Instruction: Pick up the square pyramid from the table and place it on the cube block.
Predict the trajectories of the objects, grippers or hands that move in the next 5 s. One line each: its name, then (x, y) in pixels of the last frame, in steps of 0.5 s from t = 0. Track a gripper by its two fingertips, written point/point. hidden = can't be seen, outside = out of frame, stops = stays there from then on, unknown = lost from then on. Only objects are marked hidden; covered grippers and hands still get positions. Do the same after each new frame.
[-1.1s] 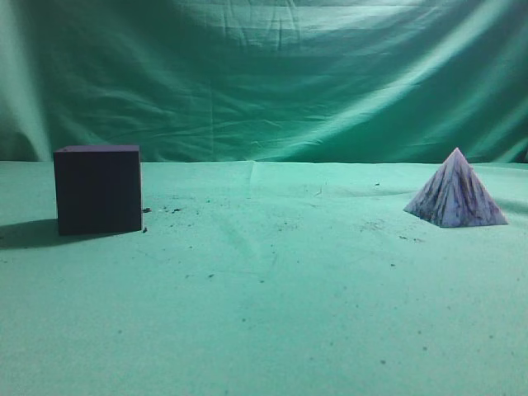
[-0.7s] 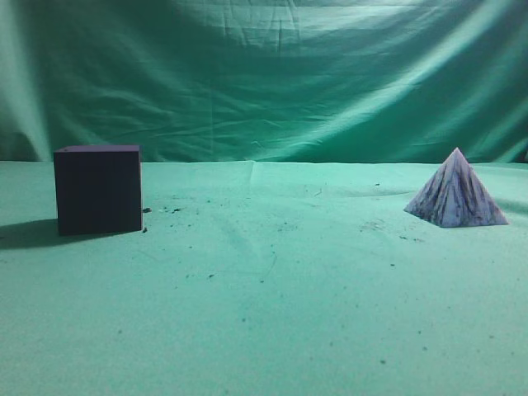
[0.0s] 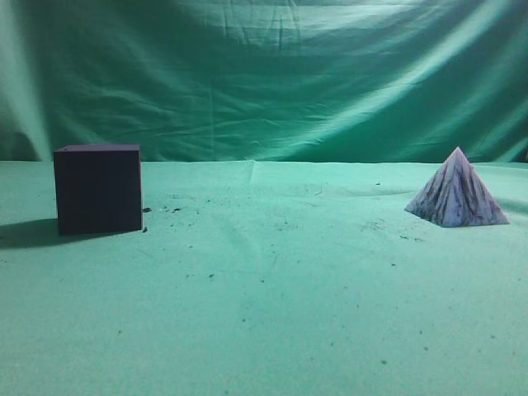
marbled square pyramid: (456, 196) (456, 196) (456, 196) (456, 196) (456, 196) (454, 196) (445, 196) (408, 75) (231, 45) (136, 51) (120, 88)
black robot gripper: outside outside outside (497, 74)/(526, 58) (442, 164)/(526, 148) (410, 207)/(493, 193) (409, 214)/(473, 206) (378, 90)/(436, 81) (194, 54)/(264, 52) outside outside

